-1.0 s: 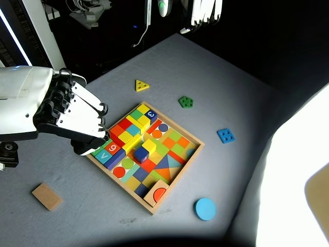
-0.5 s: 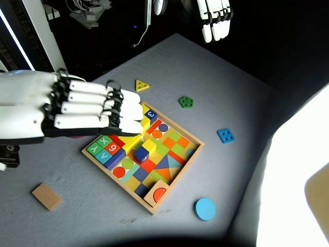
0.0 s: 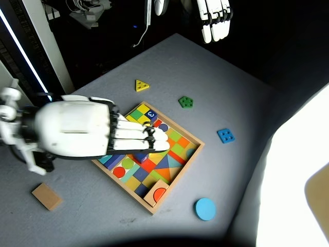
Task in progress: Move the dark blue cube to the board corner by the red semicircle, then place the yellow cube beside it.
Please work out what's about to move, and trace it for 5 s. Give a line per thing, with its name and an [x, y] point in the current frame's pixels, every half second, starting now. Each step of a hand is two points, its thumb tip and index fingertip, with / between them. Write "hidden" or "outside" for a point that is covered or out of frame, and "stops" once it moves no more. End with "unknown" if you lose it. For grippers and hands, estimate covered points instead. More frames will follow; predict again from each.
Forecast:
dark blue cube: [141, 154] [141, 154] hidden hidden hidden hidden hidden hidden hidden [142, 189] hidden
left white robot hand: [124, 116]/[162, 133] [133, 127]/[162, 135] [132, 136]/[154, 145] [132, 143]/[149, 152] [132, 144]/[149, 154] [132, 153]/[150, 165] [132, 162]/[150, 176] [132, 167]/[149, 183] [131, 170]/[149, 188] [129, 169]/[149, 191] [137, 155]/[171, 189]
right white robot hand: [159, 14]/[208, 42] [170, 11]/[222, 38] [175, 16]/[226, 41] [179, 21]/[229, 45] [180, 25]/[230, 48] [182, 26]/[233, 47] [183, 26]/[234, 47] [185, 26]/[235, 47] [187, 27]/[236, 47] [190, 26]/[240, 46] [191, 26]/[241, 46]

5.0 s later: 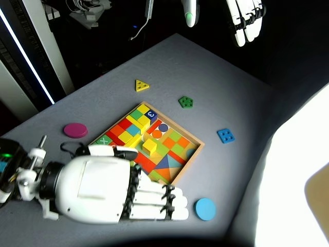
yellow cube: [149, 147] [149, 147] [149, 147] [149, 147] hidden hidden hidden hidden hidden hidden [150, 180]
left white robot hand: [137, 155]/[171, 189] [137, 132]/[168, 150] [138, 128]/[165, 141] [139, 126]/[162, 135] [139, 130]/[159, 138] [140, 134]/[157, 142] [140, 142]/[157, 151] [140, 150]/[157, 162] [139, 158]/[157, 172] [138, 161]/[158, 180] [138, 147]/[168, 176]

